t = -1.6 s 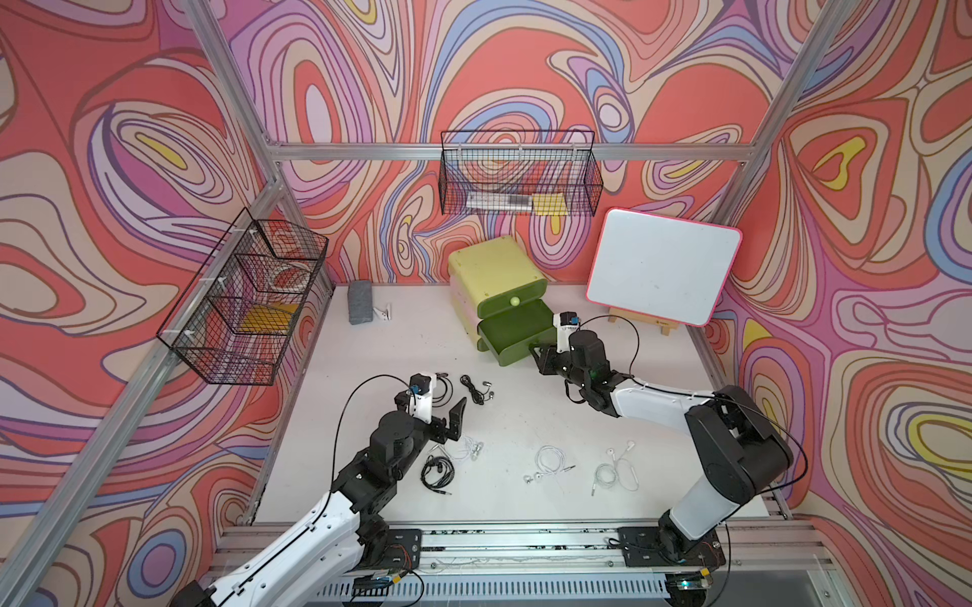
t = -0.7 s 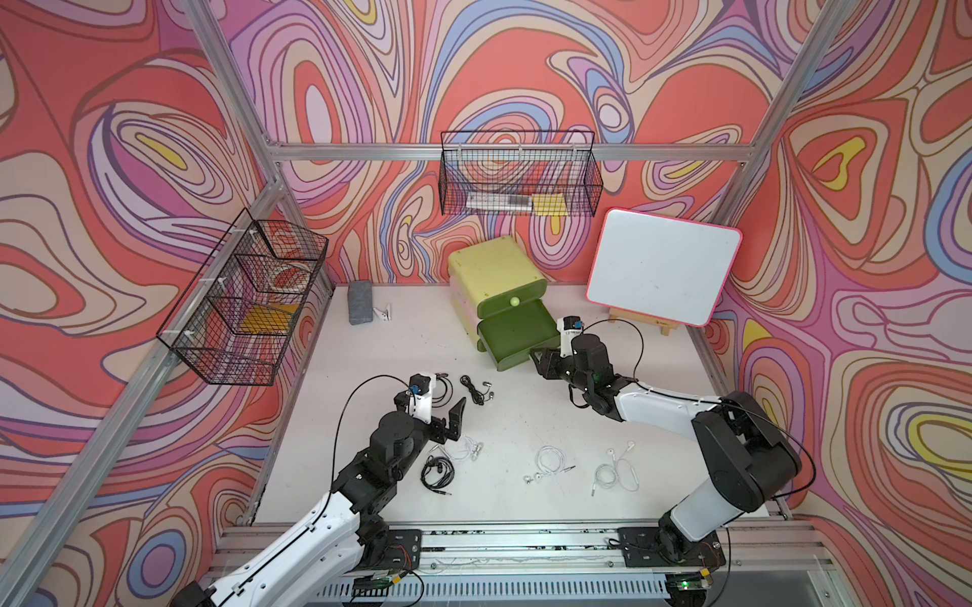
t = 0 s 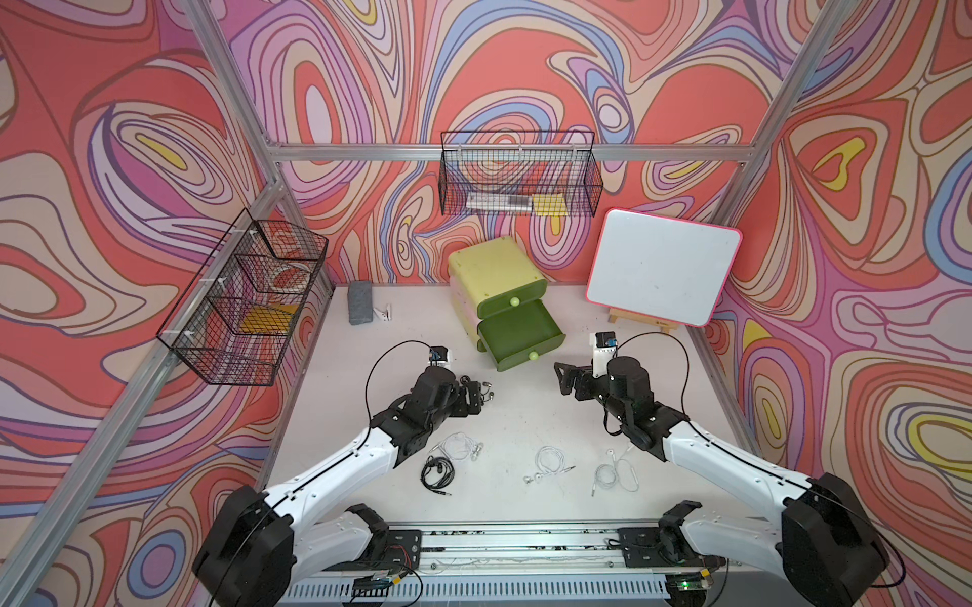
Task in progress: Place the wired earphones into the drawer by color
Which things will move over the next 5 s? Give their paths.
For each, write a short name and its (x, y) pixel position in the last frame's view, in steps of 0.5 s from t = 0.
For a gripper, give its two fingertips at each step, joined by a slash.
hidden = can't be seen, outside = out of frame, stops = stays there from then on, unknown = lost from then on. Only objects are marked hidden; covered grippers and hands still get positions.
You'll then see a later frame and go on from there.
bundled black earphones: (477, 390) (477, 390) (477, 390) (477, 390) (477, 390) hidden hidden (487, 360) hidden hidden hidden
robot's left gripper: (442, 386)/(479, 386) (449, 400)/(481, 394) (462, 394)/(487, 388) (468, 390)/(485, 386) (473, 388)/(478, 387) (475, 377)/(477, 377) (473, 364)/(474, 364) (494, 340)/(495, 341) (522, 323)/(523, 325) stops
robot's right gripper: (557, 365)/(592, 362) (575, 368)/(611, 366) (576, 367)/(613, 366) (577, 367)/(613, 366) (576, 367)/(613, 366) (577, 368)/(614, 366) (578, 368)/(615, 366) (580, 370)/(617, 368) (584, 368)/(621, 366) stops

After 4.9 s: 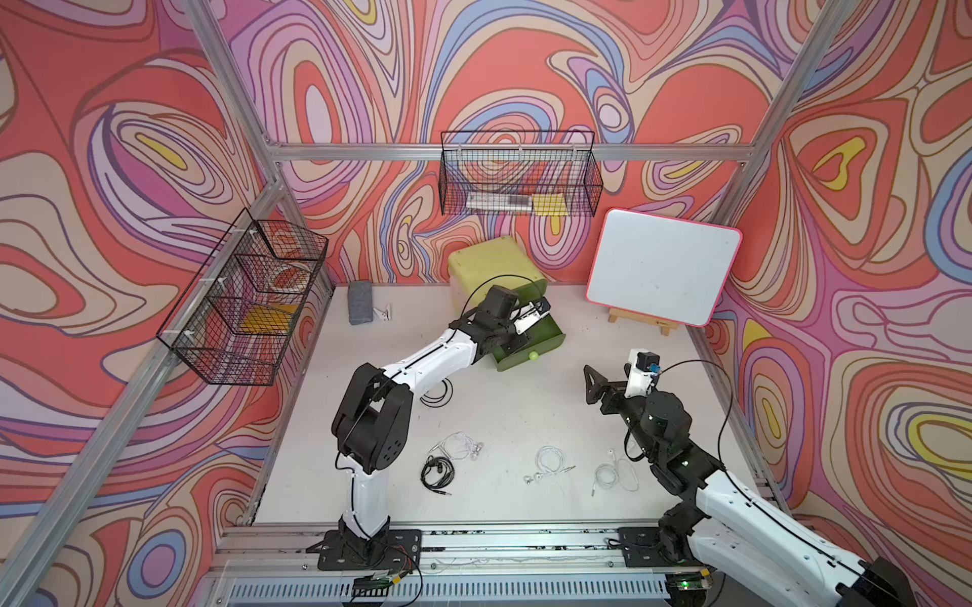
robot's left gripper: (524, 326)/(526, 329) (510, 320)/(526, 338) (453, 336)/(491, 352) (417, 366)/(457, 374) (409, 372)/(445, 374) (415, 372)/(446, 374) (422, 374)/(447, 375) (425, 380)/(448, 381) (430, 390)/(446, 390) (431, 394)/(438, 393) (432, 393)/(434, 393)
robot's right gripper: (587, 367)/(625, 366) (586, 368)/(624, 366) (581, 370)/(618, 369) (569, 377)/(604, 371) stops

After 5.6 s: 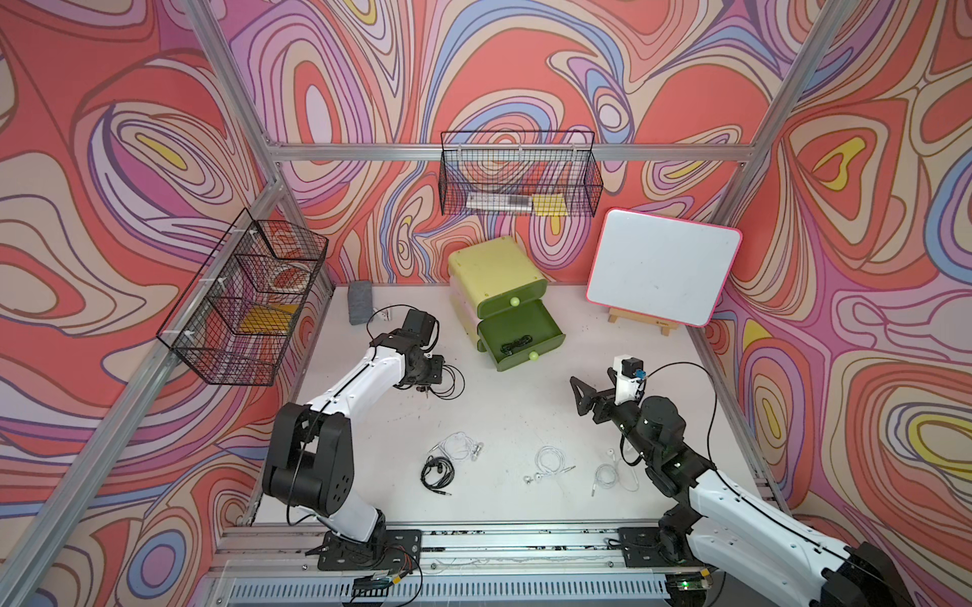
loosely looped black earphones: (443, 382) (453, 364) (481, 344) (506, 332) hidden hidden hidden hidden (515, 332) stops
robot's left gripper: (429, 376)/(431, 376) (436, 357)/(438, 357) (469, 329)/(470, 330) (500, 313)/(502, 314) (517, 317)/(518, 318) (516, 320)/(517, 321) (513, 315)/(514, 316) (509, 316)/(522, 324) (479, 327)/(513, 341) (444, 382)/(485, 392) (418, 437)/(460, 439)
robot's right gripper: (573, 379)/(608, 370) (574, 377)/(609, 369) (577, 376)/(612, 369) (580, 376)/(616, 369) (581, 375)/(617, 369) (581, 375)/(617, 369) (581, 375)/(617, 369) (581, 375)/(617, 369) (567, 381)/(600, 372) (549, 380)/(576, 375) (539, 387)/(566, 383)

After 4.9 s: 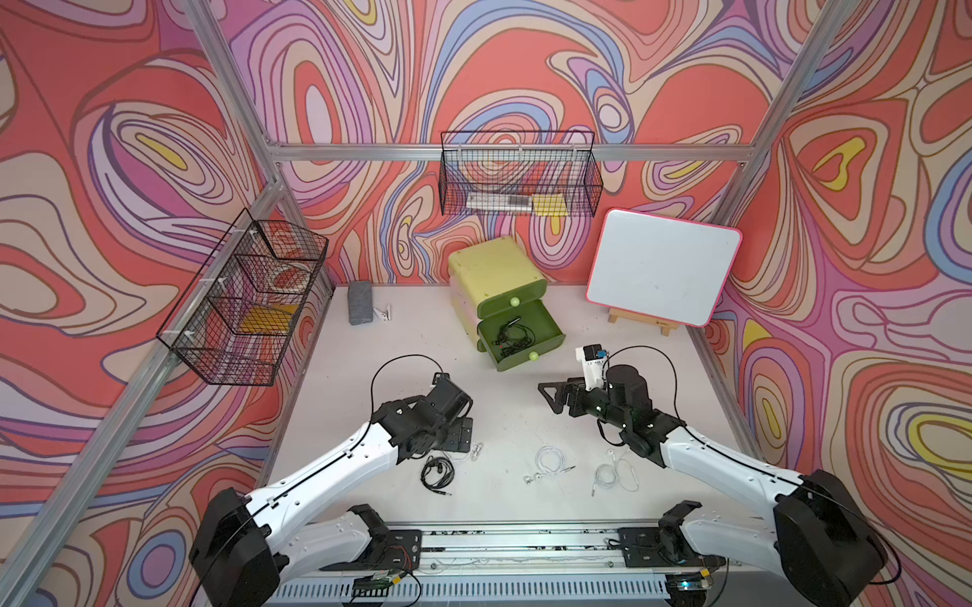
tightly coiled black earphones: (437, 473) (437, 473) (437, 473) (437, 473) (438, 473) (442, 463) (451, 442) (467, 412) (491, 373) (511, 341) hidden
robot's left gripper: (423, 429)/(465, 433) (410, 459)/(444, 457) (418, 470)/(440, 468) (417, 479)/(432, 478) (424, 476)/(429, 475) (426, 472)/(428, 472) (437, 444)/(439, 444) (455, 415)/(456, 415) (479, 372)/(480, 372) (499, 337)/(500, 337) (503, 321)/(504, 321)
robot's right gripper: (540, 386)/(567, 382) (545, 387)/(573, 381) (550, 384)/(579, 378) (550, 384)/(579, 378) (551, 383)/(580, 378) (551, 383)/(580, 378) (551, 384)/(581, 379) (562, 381)/(594, 377) (569, 377)/(602, 375) stops

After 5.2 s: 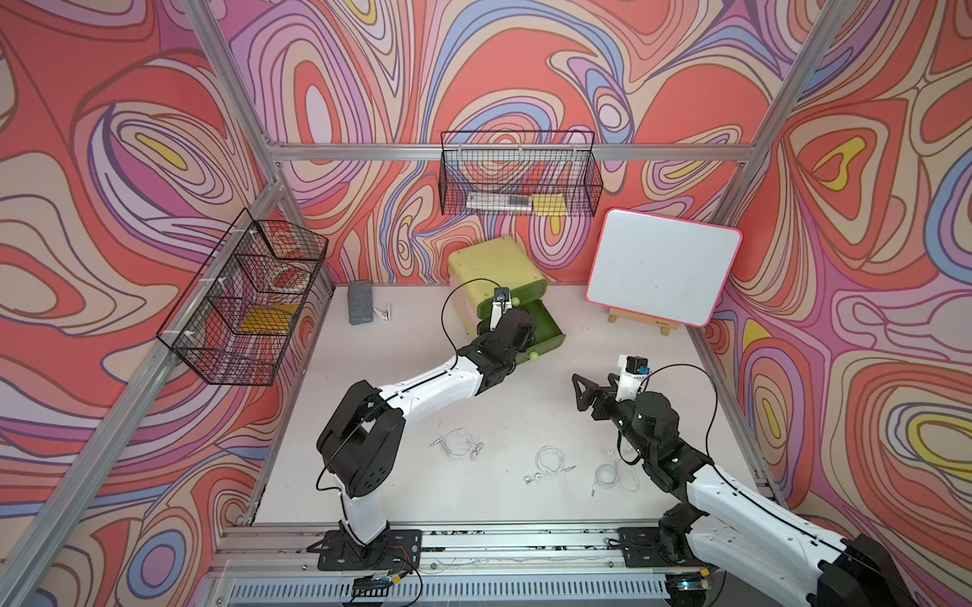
robot's left gripper: (505, 321)/(507, 321) (507, 327)/(508, 327) (503, 330)/(517, 329) (483, 332)/(513, 332) (449, 377)/(489, 389) (441, 398)/(478, 416) stops
robot's right gripper: (575, 376)/(608, 376) (575, 376)/(609, 376) (575, 375)/(608, 375) (564, 384)/(595, 379) (543, 383)/(568, 376) (540, 370)/(554, 367) (533, 363)/(546, 361) (530, 356)/(543, 354) (529, 350)/(542, 348) (525, 341)/(537, 339) (520, 336)/(533, 335)

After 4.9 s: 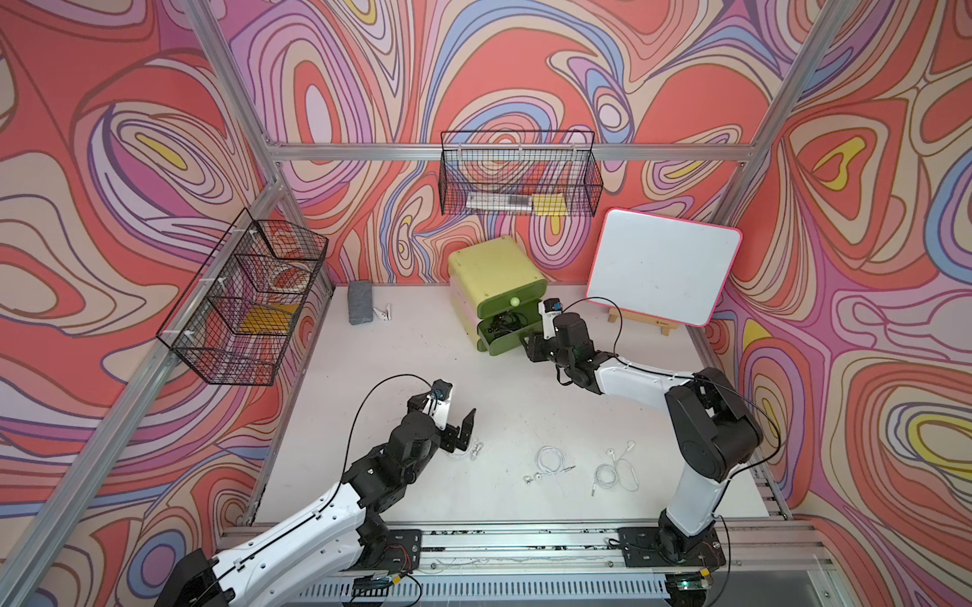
robot's left gripper: (436, 393)/(475, 410) (436, 393)/(475, 410) (437, 393)/(475, 410) (436, 393)/(474, 410) (435, 393)/(473, 409) (435, 383)/(473, 392) (440, 375)/(475, 378) (439, 386)/(473, 391) stops
robot's right gripper: (521, 337)/(534, 336) (517, 330)/(530, 329) (512, 323)/(525, 322) (509, 317)/(521, 317) (512, 325)/(527, 324) (519, 346)/(535, 346) (518, 344)/(531, 347) (511, 339)/(521, 343) (509, 334)/(517, 338) stops

